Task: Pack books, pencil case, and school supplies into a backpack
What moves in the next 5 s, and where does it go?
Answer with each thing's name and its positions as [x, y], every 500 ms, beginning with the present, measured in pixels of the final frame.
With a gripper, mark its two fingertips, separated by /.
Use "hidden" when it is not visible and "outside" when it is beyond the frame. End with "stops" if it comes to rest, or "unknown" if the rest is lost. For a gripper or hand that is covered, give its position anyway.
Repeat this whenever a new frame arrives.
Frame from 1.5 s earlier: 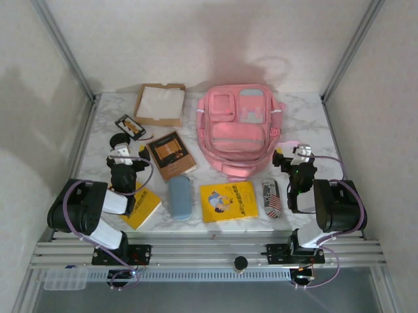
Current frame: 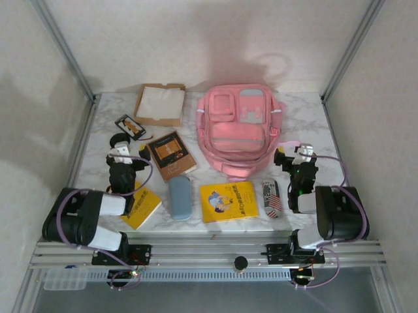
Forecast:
pink backpack: [238, 129] [238, 129] [238, 129] [233, 127] [226, 124] [224, 123] [224, 122] [226, 122] [234, 120] [238, 120] [236, 123]
robot's left gripper: [123, 146]/[146, 145] [112, 141]/[129, 130] [162, 151]/[174, 142] [188, 158]/[203, 150] [179, 147]/[196, 140] [211, 156]/[229, 152] [228, 155]/[246, 152] [234, 158]/[252, 155] [245, 170]/[257, 170] [225, 153]/[236, 154] [254, 160]/[266, 162]
robot's right gripper: [284, 147]/[307, 149] [298, 128]/[318, 140] [265, 148]/[282, 160] [243, 147]/[259, 157] [214, 146]/[231, 154] [266, 126]/[280, 136] [259, 120]/[267, 126] [263, 123]/[263, 123] [275, 113]/[275, 114] [271, 125]/[271, 126] [264, 132]/[264, 133]

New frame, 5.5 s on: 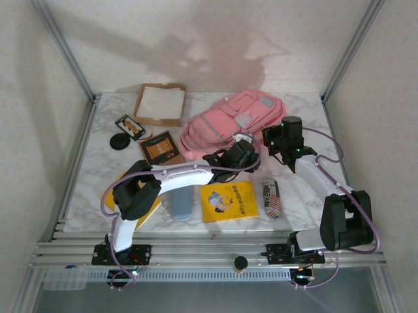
pink backpack: [233, 125] [233, 124] [233, 124] [234, 123] [236, 121] [238, 123] [238, 123] [241, 121] [245, 122] stops
robot's left gripper: [251, 157]/[262, 160] [256, 151]/[264, 153] [259, 147]/[259, 147] [246, 152]/[246, 152] [238, 160]/[238, 160] [243, 159]/[244, 159] [244, 160]/[244, 160] [240, 162]/[240, 162] [220, 157]/[220, 158] [223, 158]/[224, 158] [224, 158]/[224, 158]
robot's right gripper: [264, 130]/[264, 131] [264, 129]/[264, 129] [264, 126]/[264, 127] [266, 126]/[266, 126] [273, 125]/[273, 126] [264, 130]/[274, 149] [244, 141]/[250, 156] [253, 145]/[254, 145] [266, 135]/[269, 139] [248, 134]/[263, 149] [234, 145]/[244, 163]

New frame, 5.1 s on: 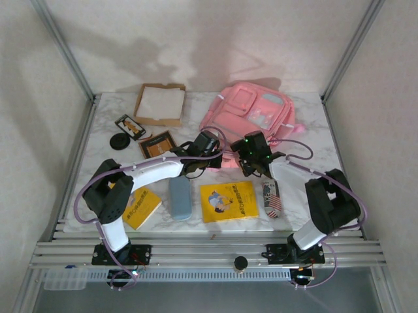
pink backpack: [246, 124] [245, 122] [234, 125] [232, 125] [232, 126] [232, 126] [231, 126] [229, 125] [229, 123] [227, 127] [227, 127]
robot's left gripper: [224, 159]/[224, 159] [219, 162]/[219, 162] [213, 162]/[213, 162] [210, 157]/[210, 157] [211, 156]/[212, 156] [212, 156]/[212, 156] [209, 154]/[210, 154] [193, 137]/[193, 137] [192, 127]/[192, 127] [178, 131]/[189, 128] [198, 181]/[211, 176]
robot's right gripper: [234, 146]/[242, 162] [235, 152]/[235, 153] [260, 147]/[261, 147] [264, 136]/[276, 141] [225, 151]/[236, 144] [216, 154]/[222, 144] [217, 152]/[217, 151] [219, 145]/[219, 144] [219, 144]/[220, 143] [211, 137]/[216, 130] [230, 148]/[247, 145]

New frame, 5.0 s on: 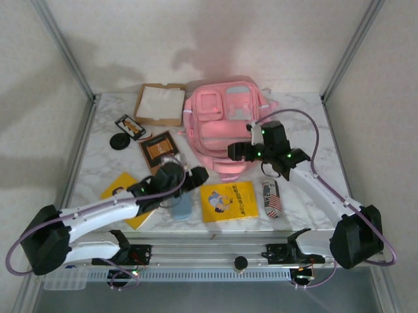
yellow book with crawling child picture: [229, 202] [229, 202] [229, 202] [226, 194] [224, 187] [217, 187] [216, 188] [210, 191] stops
blue pencil case: [180, 198] [180, 198] [180, 198] [179, 197] [178, 196] [173, 195] [172, 195] stops
robot's left gripper: [197, 179]/[210, 174] [217, 229]/[231, 220] [226, 229]/[240, 218] [222, 220]/[234, 209] [211, 198]/[223, 187] [204, 196]/[218, 185] [205, 205]/[219, 194] [197, 200]/[209, 191] stops
robot's right gripper: [230, 147]/[247, 144] [236, 170]/[254, 171] [236, 171]/[255, 172] [236, 175]/[255, 176] [235, 180]/[255, 180] [234, 173]/[253, 173] [224, 180]/[241, 179] [219, 186]/[233, 186] [219, 190]/[229, 189] [219, 188]/[226, 188] [223, 190]/[224, 189]

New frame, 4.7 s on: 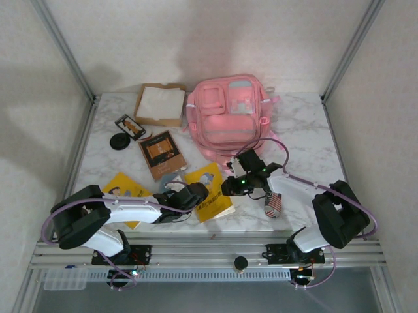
yellow book with crawling child picture: [208, 191] [208, 190] [205, 179] [205, 163] [205, 147] [209, 150] [215, 148] [226, 141] [252, 132] [282, 131] [284, 133]
robot's left gripper: [196, 201]/[208, 192] [196, 201]/[208, 192] [181, 180]/[195, 168] [185, 174]/[197, 165] [203, 162]/[206, 159] [206, 162]/[207, 161] [218, 160]/[219, 160] [221, 157]/[222, 156] [218, 133]/[230, 137] [230, 137]/[242, 151] [237, 132]/[247, 147]
robot's right gripper: [223, 190]/[226, 190] [222, 189]/[223, 189] [218, 176]/[218, 176] [222, 151]/[223, 151] [222, 148]/[222, 149] [225, 149]/[231, 151] [223, 153]/[231, 158] [232, 150]/[233, 150] [265, 137]/[267, 138] [287, 137]/[288, 138] [289, 139]/[291, 141]

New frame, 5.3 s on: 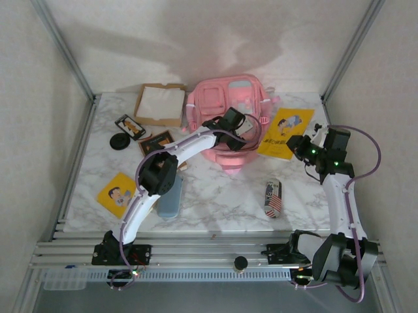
pink backpack: [229, 121] [226, 122] [224, 122] [223, 130] [224, 137] stops
yellow book with crawling child picture: [285, 134] [282, 140] [279, 147] [261, 150] [239, 152] [223, 141] [224, 140] [224, 140] hidden hidden hidden
robot's left gripper: [238, 132]/[246, 143] [243, 138]/[243, 138] [234, 125]/[235, 126] [234, 117]/[234, 117] [237, 119]/[237, 119] [239, 123]/[239, 123] [237, 120]/[238, 121] [239, 120]/[239, 121] [239, 124]/[240, 125] [239, 121]/[239, 121] [235, 124]/[247, 129]
robot's right gripper: [289, 139]/[291, 141] [289, 143]/[291, 144] [288, 152]/[289, 154] [276, 155]/[278, 156] [247, 158]/[248, 159] [229, 147]/[231, 148] [236, 143]/[246, 149] [226, 166]/[236, 171] [229, 146]/[236, 151] [233, 135]/[238, 140] [272, 137]/[281, 144]

